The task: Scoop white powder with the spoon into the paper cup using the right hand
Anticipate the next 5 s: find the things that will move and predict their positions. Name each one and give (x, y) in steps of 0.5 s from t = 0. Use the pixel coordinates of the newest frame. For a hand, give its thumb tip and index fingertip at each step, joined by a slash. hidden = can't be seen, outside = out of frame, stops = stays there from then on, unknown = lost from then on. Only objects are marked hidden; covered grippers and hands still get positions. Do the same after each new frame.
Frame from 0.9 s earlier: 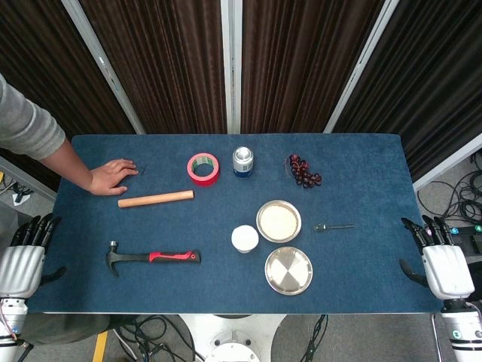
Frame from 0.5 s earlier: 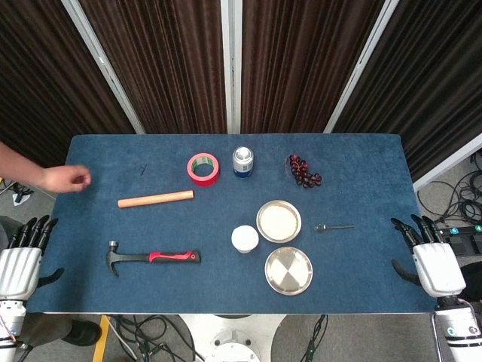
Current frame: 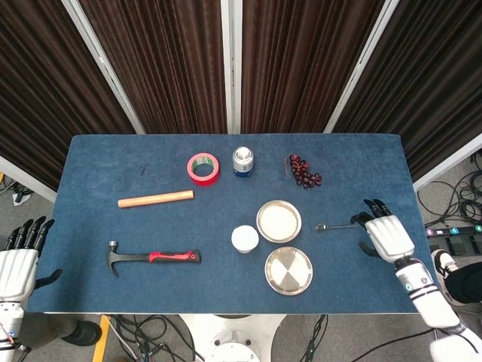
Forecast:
small metal spoon: (333, 227) (333, 227) (334, 227) (334, 227) (334, 227) (319, 218) (294, 213) (279, 211) (285, 211) (292, 213) (282, 216)
left robot hand: (61, 270)/(53, 220) (61, 270)/(54, 219) (61, 270)/(54, 220) (62, 271)/(53, 221) (61, 270)/(53, 220) (59, 268)/(50, 219) (57, 271)/(47, 221) stops
right robot hand: (360, 243)/(351, 222) (345, 232)/(338, 216) (341, 230)/(336, 220) (337, 228)/(334, 222) (337, 228)/(335, 223) (328, 219)/(322, 213) (297, 213)/(291, 208) (280, 212)/(274, 205) (287, 211)/(280, 204) (297, 213)/(291, 207) (290, 216)/(284, 210)

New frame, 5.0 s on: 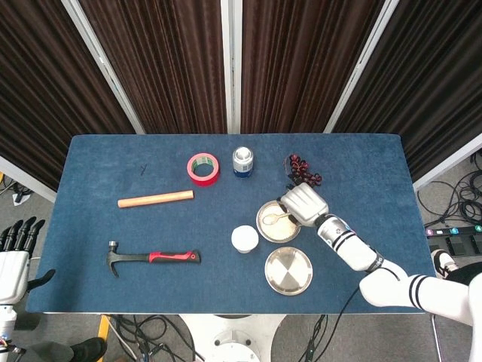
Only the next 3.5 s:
small metal spoon: (282, 216) (258, 222) (253, 221) (250, 221) (253, 221) (269, 230) (295, 256) (291, 268)
right robot hand: (290, 216)/(284, 210) (265, 220)/(256, 212) (259, 216)/(247, 210) (256, 216)/(249, 210) (258, 217)/(252, 210) (272, 231)/(261, 225) (299, 257)/(290, 248) (294, 267)/(285, 258)

